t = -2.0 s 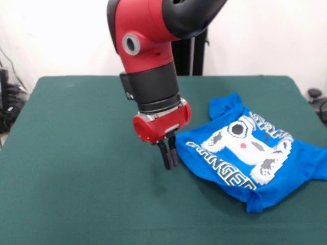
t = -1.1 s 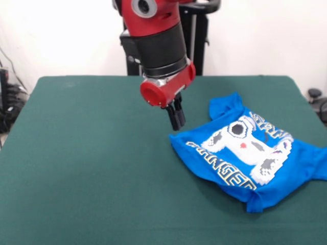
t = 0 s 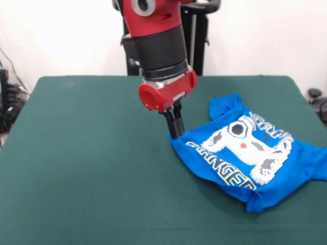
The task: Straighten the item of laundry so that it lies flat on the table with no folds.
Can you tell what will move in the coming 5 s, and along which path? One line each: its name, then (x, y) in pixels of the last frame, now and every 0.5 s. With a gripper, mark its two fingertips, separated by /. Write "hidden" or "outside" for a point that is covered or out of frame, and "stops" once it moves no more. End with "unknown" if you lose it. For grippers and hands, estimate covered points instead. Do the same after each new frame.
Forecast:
gripper: (180, 134)/(180, 134) (192, 158)/(192, 158) (193, 169)/(193, 169) (190, 181)/(190, 181) (184, 189)/(184, 189) (191, 184)/(177, 195) (185, 189)/(185, 189) (191, 188)/(191, 188) (201, 186)/(201, 186) (207, 186)/(207, 186) (211, 184)/(209, 186)

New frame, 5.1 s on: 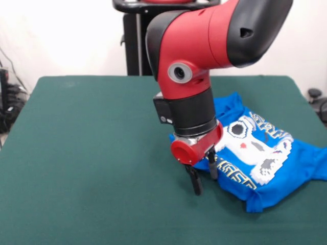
gripper: (214, 181)/(205, 190) (215, 180)/(204, 191) (214, 178)/(202, 190) (217, 177)/(206, 189) (218, 177)/(207, 189) (217, 176)/(206, 188) (216, 173)/(205, 185) (220, 171)/(210, 183) (224, 170)/(215, 182) (221, 168)/(212, 180) (217, 168)/(208, 180)

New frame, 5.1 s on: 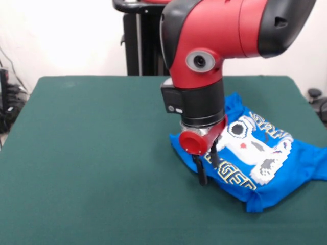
blue printed T-shirt: (249, 155) (248, 154) (248, 154) (247, 155) (246, 155) (239, 158) (230, 160) (214, 164) (194, 168) (184, 170) (171, 172)
gripper: (217, 168)/(208, 180) (207, 172)/(198, 184) (203, 176)/(203, 176) (203, 176)/(203, 176) (202, 177)/(202, 177) (187, 177)/(187, 177) (162, 175)/(162, 175) (140, 171)/(140, 171) (96, 161)/(96, 161) (88, 160)/(88, 160) (79, 163)/(79, 163)

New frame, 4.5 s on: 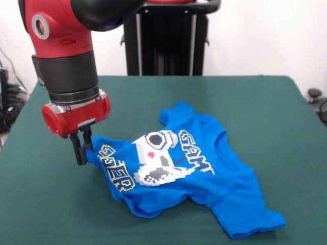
blue printed T-shirt: (184, 170) (170, 173) (157, 175) (152, 176) (152, 179) stops
gripper: (88, 161)/(88, 161) (76, 163)/(76, 163) (55, 166)/(55, 166) (51, 166)/(51, 166) (62, 164)/(45, 172) (68, 164)/(47, 174) (87, 159)/(67, 170) (124, 144)/(107, 155) (134, 137)/(118, 148) (146, 133)/(130, 142) (161, 130)/(145, 139)

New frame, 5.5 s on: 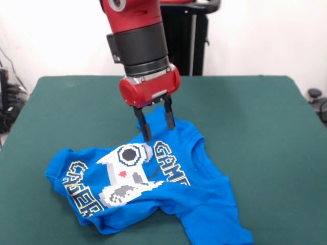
gripper: (171, 130)/(154, 138) (180, 134)/(164, 142) (199, 135)/(184, 143) (211, 140)/(197, 147) (216, 146)/(203, 153) (215, 155)/(201, 161) (207, 159)/(193, 164) (206, 159)/(193, 164) (206, 159)/(192, 164) (217, 155)/(202, 160) (224, 152)/(209, 157)

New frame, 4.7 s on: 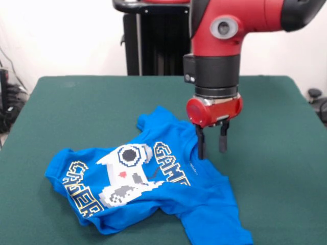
gripper: (222, 153)/(206, 158) (223, 151)/(208, 157) (219, 151)/(204, 156) (216, 152)/(202, 158) (216, 153)/(201, 158) (216, 154)/(201, 159) (214, 159)/(200, 164) (210, 164)/(197, 170) (211, 164)/(197, 170) (211, 164)/(197, 170) (205, 169)/(205, 169)

